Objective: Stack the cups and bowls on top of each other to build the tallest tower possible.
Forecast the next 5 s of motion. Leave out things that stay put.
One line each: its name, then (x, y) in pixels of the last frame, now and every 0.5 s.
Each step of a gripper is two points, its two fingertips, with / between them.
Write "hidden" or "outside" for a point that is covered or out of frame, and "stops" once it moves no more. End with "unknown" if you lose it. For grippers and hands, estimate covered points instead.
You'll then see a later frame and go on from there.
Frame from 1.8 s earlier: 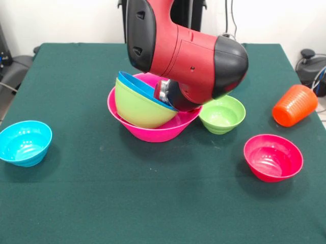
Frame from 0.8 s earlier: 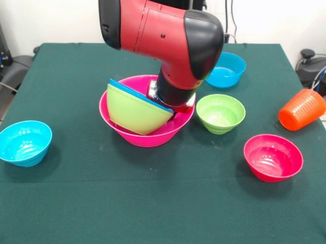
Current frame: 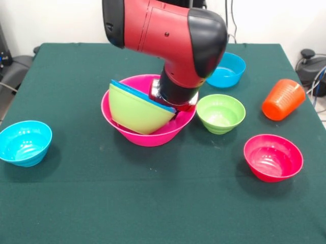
medium smooth green bowl: (142, 108) (145, 109) (148, 110) stops
orange cup: (284, 100) (276, 96) (267, 93) (272, 95) (279, 97) (284, 100) (283, 99) (281, 99) stops
gripper: (171, 119)/(154, 115) (182, 110)/(165, 107) (192, 90)/(175, 86) (194, 74)/(177, 70) (207, 54)/(188, 48) (231, 38)/(210, 31) (237, 53)/(216, 47) (232, 70)/(211, 64) (240, 69)/(220, 62) (264, 69)/(243, 62) (273, 85)/(252, 80)

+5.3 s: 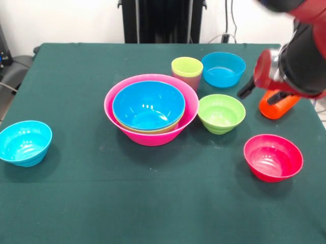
gripper: (269, 102)/(247, 98) (259, 132)/(238, 128) (263, 126)/(243, 122) (287, 105)/(264, 99) (304, 99)/(280, 90) (308, 128)/(284, 121) (308, 177)/(286, 172) (299, 181)/(277, 176) (290, 176)/(268, 170) (303, 161)/(280, 153) (320, 135)/(298, 126)

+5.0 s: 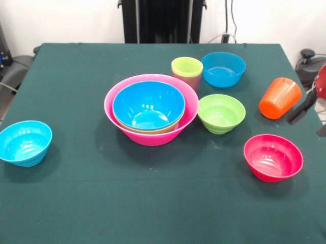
gripper: (320, 135)/(298, 126) (311, 115)/(288, 104) (288, 106)/(266, 95) (280, 108)/(258, 97) (289, 112)/(268, 103) (288, 117)/(268, 107) (276, 127)/(256, 118) (261, 137)/(241, 127) (256, 141)/(236, 132) (256, 141)/(236, 133) (258, 144)/(238, 136)

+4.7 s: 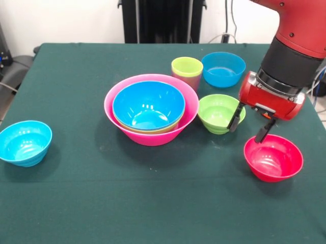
gripper: (256, 141)/(236, 132) (259, 148)/(238, 139) (257, 155)/(237, 147) (253, 157)/(233, 150) (248, 156)/(228, 149) (247, 156)/(228, 149) (251, 158)/(231, 151) (260, 164)/(240, 158) (260, 168)/(240, 163) stops

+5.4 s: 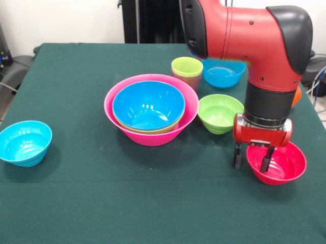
small red-pink bowl: (276, 161) (279, 162) (284, 162) (287, 162) (290, 163) (296, 164) (302, 165) (299, 155) (296, 123) (291, 97) (276, 88)
gripper: (262, 171)/(242, 168) (265, 172)/(244, 170) (270, 172)/(250, 171) (273, 172)/(252, 172) (275, 173)/(255, 173) (276, 173)/(275, 173) (277, 172)/(277, 172) (275, 162)/(275, 162) (271, 122)/(271, 122) (269, 97)/(269, 97) (248, 89)/(248, 89)

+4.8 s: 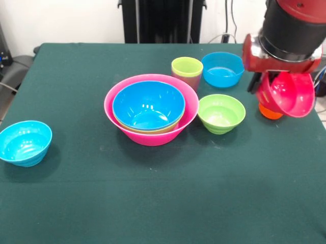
small red-pink bowl: (285, 91) (261, 83) (249, 66) (233, 29) (222, 2) hidden hidden (135, 4) (103, 20) (94, 40) (116, 48)
gripper: (259, 93)/(259, 93) (235, 84)/(235, 84) (218, 67)/(218, 67) (201, 30)/(201, 30) outside outside outside outside (60, 32)/(60, 32) (59, 46)/(59, 46) (90, 59)/(90, 59)

